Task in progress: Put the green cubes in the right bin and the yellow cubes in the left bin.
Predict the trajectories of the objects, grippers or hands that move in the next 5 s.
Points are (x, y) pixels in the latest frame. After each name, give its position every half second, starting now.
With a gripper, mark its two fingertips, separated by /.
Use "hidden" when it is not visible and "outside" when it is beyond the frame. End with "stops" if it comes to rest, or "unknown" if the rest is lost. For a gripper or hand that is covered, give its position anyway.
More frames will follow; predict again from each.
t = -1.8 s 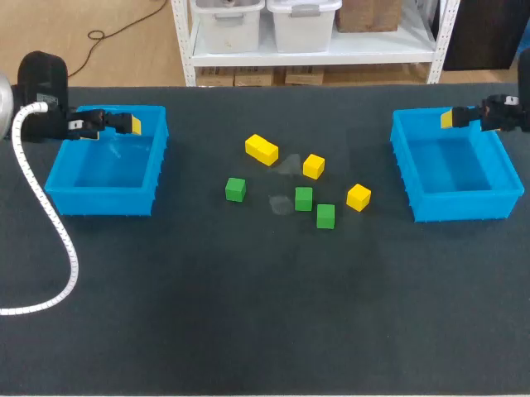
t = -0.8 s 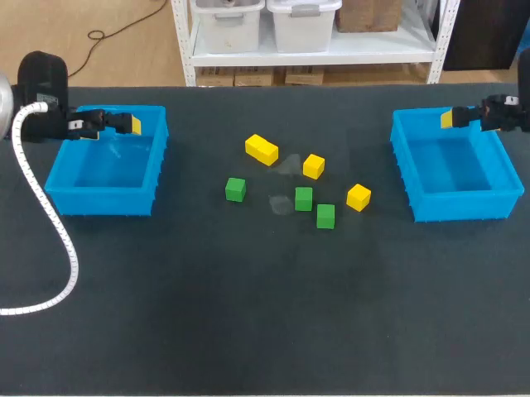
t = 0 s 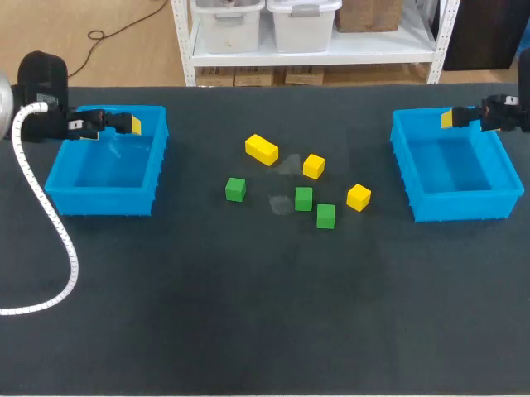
green cube: (325, 217) (325, 217) (325, 217) (325, 217) (325, 217) (325, 217) hidden (327, 200) (362, 196) (406, 192) (450, 187)
robot's right gripper: (445, 124)/(481, 126) (412, 136)/(448, 122) (361, 194)/(391, 164) (332, 229)/(351, 188) (323, 233)/(339, 194) (311, 234)/(328, 197) (321, 242)/(336, 203) (324, 219)/(330, 206) (392, 143)/(404, 132) (460, 151)/(484, 144) (354, 157)/(407, 144)

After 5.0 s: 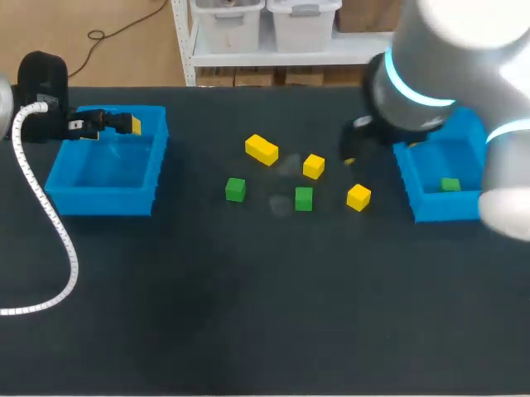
green cube: (304, 199) (304, 199) (304, 199) (304, 196) (330, 182) (420, 148) (487, 122) hidden hidden hidden hidden
robot's right gripper: (354, 157)/(407, 144) (283, 213)/(334, 205) (277, 216)/(323, 208) (291, 204)/(320, 199) (304, 181)/(321, 179) (426, 133)/(446, 133) (470, 120)/(490, 120) (407, 108)/(452, 100) (287, 159)/(336, 141) (232, 204)/(283, 199) (209, 213)/(258, 207)

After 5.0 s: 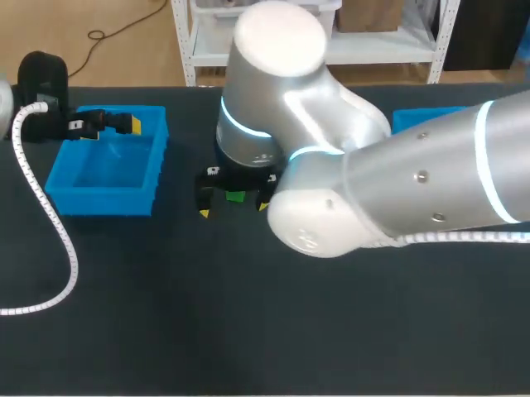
green cube: (236, 189) (236, 189) (236, 189) (236, 189) hidden hidden hidden hidden hidden hidden (417, 99)
robot's right gripper: (209, 213)/(258, 207) (208, 203)/(258, 192) (221, 205)/(271, 199) (218, 200)/(265, 195) (215, 198)/(262, 196) (213, 199)/(260, 197) (209, 195)/(256, 198) (228, 198)/(254, 200) (232, 171)/(248, 170) (311, 102)/(329, 105) (407, 108)/(422, 117)

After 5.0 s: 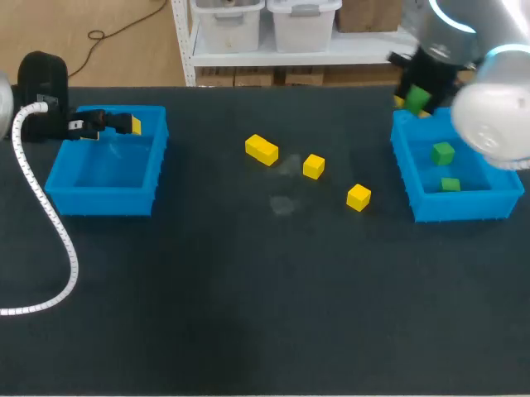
green cube: (417, 99) (447, 150) (459, 170) stops
robot's left gripper: (97, 135)/(136, 130) (97, 135)/(136, 130) (97, 135)/(136, 130) (93, 112)/(133, 117) (178, 89)/(210, 112) (250, 69)/(276, 86) (305, 80)/(329, 97) (299, 95)/(324, 113) (297, 125)/(324, 144) (295, 151)/(325, 168) (307, 157)/(318, 164)
robot's right gripper: (407, 108)/(422, 117) (456, 149)/(471, 158) (448, 144)/(490, 169) stops

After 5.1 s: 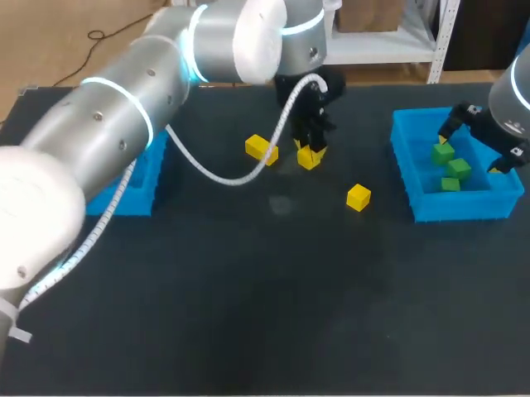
yellow cube: (310, 156) (270, 89) (171, 79) (116, 120) (104, 180) (104, 180) (104, 180) (104, 180) hidden hidden hidden
yellow cube: (359, 198) (359, 198) (359, 198) (359, 198) (359, 198) (359, 198) (359, 198) (359, 198) (359, 198) (357, 190) (311, 134)
robot's left gripper: (306, 152)/(316, 158) (266, 84)/(277, 88) (165, 75)/(178, 78) (110, 118)/(124, 120) (130, 101)/(164, 111) (259, 92)/(283, 112) (327, 148)/(347, 169) (346, 173)/(370, 199) (344, 180)/(369, 210) (351, 187)/(363, 201) (330, 125)/(341, 133)

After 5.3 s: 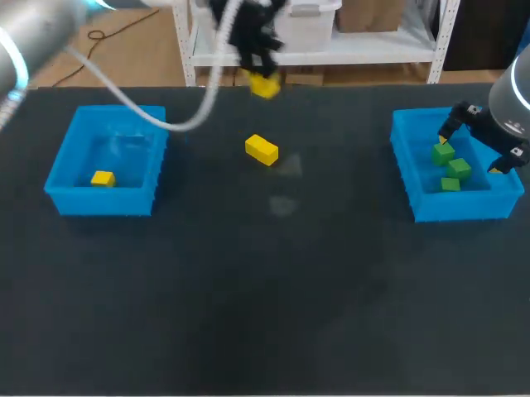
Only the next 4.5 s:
yellow cube: (265, 84) (137, 105) (125, 176) (121, 191) stops
robot's left gripper: (254, 80)/(267, 85) (127, 104)/(142, 107) (100, 93)/(130, 103) (167, 34)/(197, 58) (192, 35)/(222, 53) (215, 66)/(227, 93) (253, 87)/(245, 117) (265, 108)/(245, 135) (267, 127)/(251, 154) (273, 134)/(260, 163)

